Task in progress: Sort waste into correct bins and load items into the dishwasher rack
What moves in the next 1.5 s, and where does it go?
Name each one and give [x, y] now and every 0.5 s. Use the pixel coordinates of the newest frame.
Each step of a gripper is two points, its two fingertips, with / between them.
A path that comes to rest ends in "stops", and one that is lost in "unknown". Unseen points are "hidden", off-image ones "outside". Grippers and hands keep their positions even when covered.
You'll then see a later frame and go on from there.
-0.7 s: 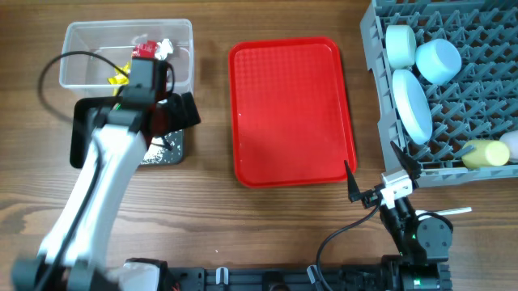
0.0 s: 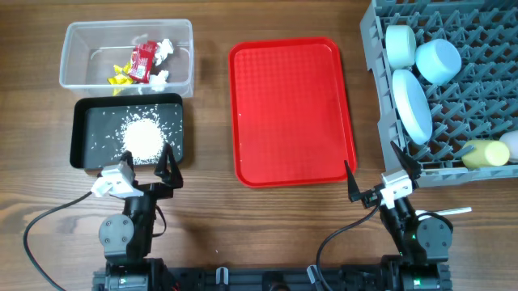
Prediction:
robot's left gripper: [130, 151]/[167, 145] [137, 156]/[175, 152] stops

